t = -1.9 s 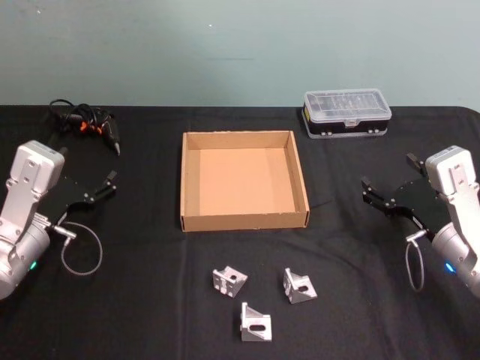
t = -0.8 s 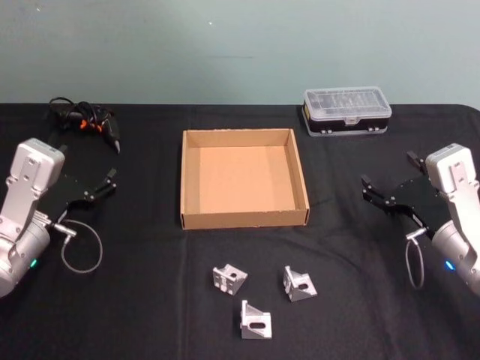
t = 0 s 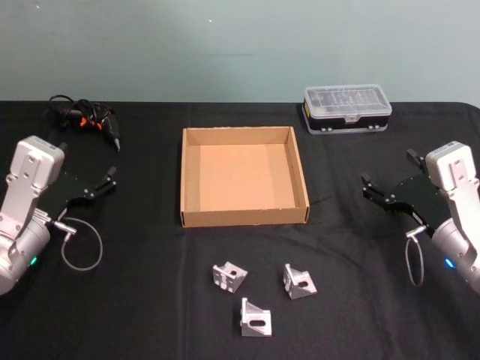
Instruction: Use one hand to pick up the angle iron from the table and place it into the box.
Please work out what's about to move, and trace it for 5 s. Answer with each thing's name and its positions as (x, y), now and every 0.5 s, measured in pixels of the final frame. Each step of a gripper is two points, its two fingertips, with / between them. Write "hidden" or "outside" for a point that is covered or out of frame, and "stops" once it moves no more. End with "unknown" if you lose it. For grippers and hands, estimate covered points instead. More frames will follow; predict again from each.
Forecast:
robot's right gripper: (367, 179)/(409, 156) (366, 179)/(408, 153) (355, 185)/(392, 154) (319, 204)/(353, 176) (287, 231)/(321, 210) (284, 274)/(316, 251) (278, 283)/(310, 260) (277, 291)/(309, 266) (275, 293)/(306, 268) (275, 294)/(303, 271) (282, 288)/(297, 275)

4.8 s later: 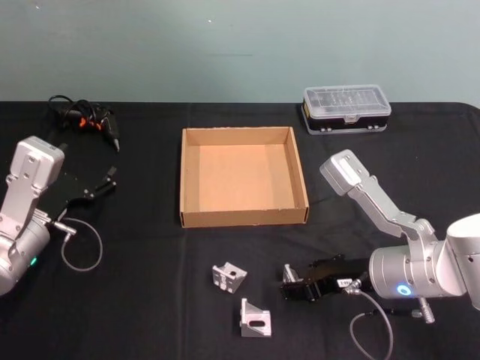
silver angle bracket: (299, 284) (295, 285) (299, 260) (303, 217) (289, 172) (280, 169) (275, 183) (273, 190) (272, 200) stops
robot's right gripper: (279, 290)/(299, 273) (288, 284)/(294, 279) (292, 278)/(295, 275) (308, 206)/(311, 203) (288, 166)/(292, 163) (279, 168)/(282, 165) (272, 184)/(275, 181) (271, 186)/(275, 183) (268, 180)/(285, 166) (276, 182)/(306, 152) (280, 247)/(299, 205)

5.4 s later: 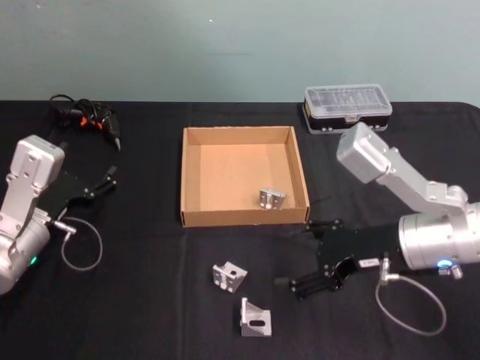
silver angle bracket: (255, 321) (255, 321) (255, 321) (255, 321) (255, 321) (255, 321) (255, 321) (255, 321) (259, 294) (273, 229) (280, 174)
robot's right gripper: (282, 287)/(294, 240) (279, 320)/(286, 271) (268, 334)/(271, 283) (258, 343)/(259, 293) (253, 345)/(253, 295) (247, 343)/(247, 293) (244, 346)/(244, 297) (241, 338)/(241, 303) (241, 321)/(242, 298) (261, 233)/(268, 211) (268, 168)/(280, 151)

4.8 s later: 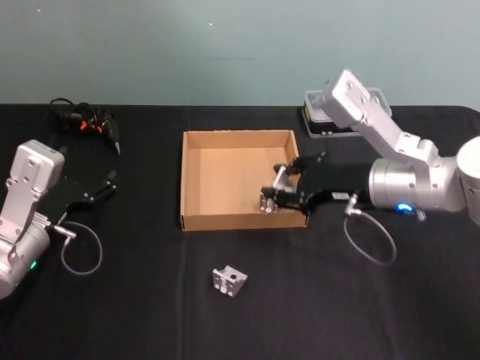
silver angle bracket: (283, 183) (275, 160) (272, 153) (271, 156) (272, 167) (272, 174) stops
robot's right gripper: (269, 184)/(279, 165) (262, 158)/(274, 143) (258, 162)/(270, 148) (257, 160)/(270, 147) (254, 164)/(273, 146) (257, 154)/(286, 127) (262, 164)/(291, 130) (226, 229)/(252, 190) (205, 271)/(230, 231) (207, 289)/(230, 248) (210, 297)/(230, 257)

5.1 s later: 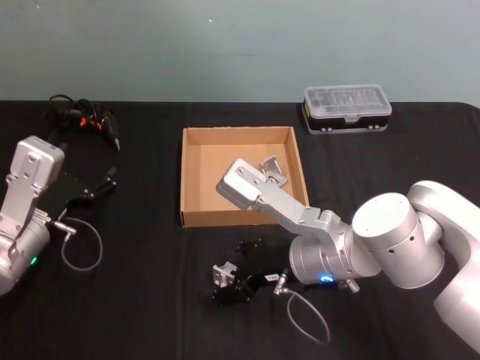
silver angle bracket: (229, 278) (227, 276) (228, 271) (242, 200) (247, 144) (234, 142) (221, 158) (222, 169) (224, 181) (225, 194) (226, 197)
robot's right gripper: (211, 296)/(229, 258) (216, 284)/(224, 267) (223, 271)/(225, 268) (238, 207)/(240, 203) (243, 139)/(245, 136) (225, 142)/(228, 140) (214, 160)/(216, 158) (216, 173)/(218, 171) (218, 181)/(221, 178) (214, 186)/(224, 175) (223, 166)/(251, 143)

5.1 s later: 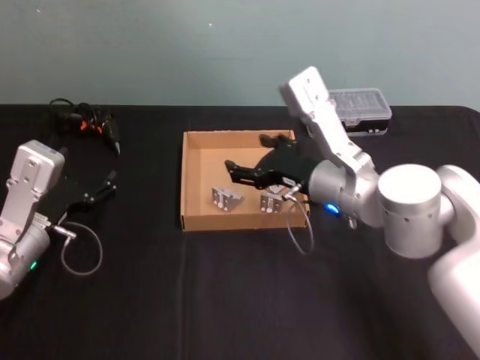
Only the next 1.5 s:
robot's right gripper: (231, 163)/(263, 138) (299, 157)/(341, 131) (352, 167)/(399, 147) (350, 167)/(397, 147)

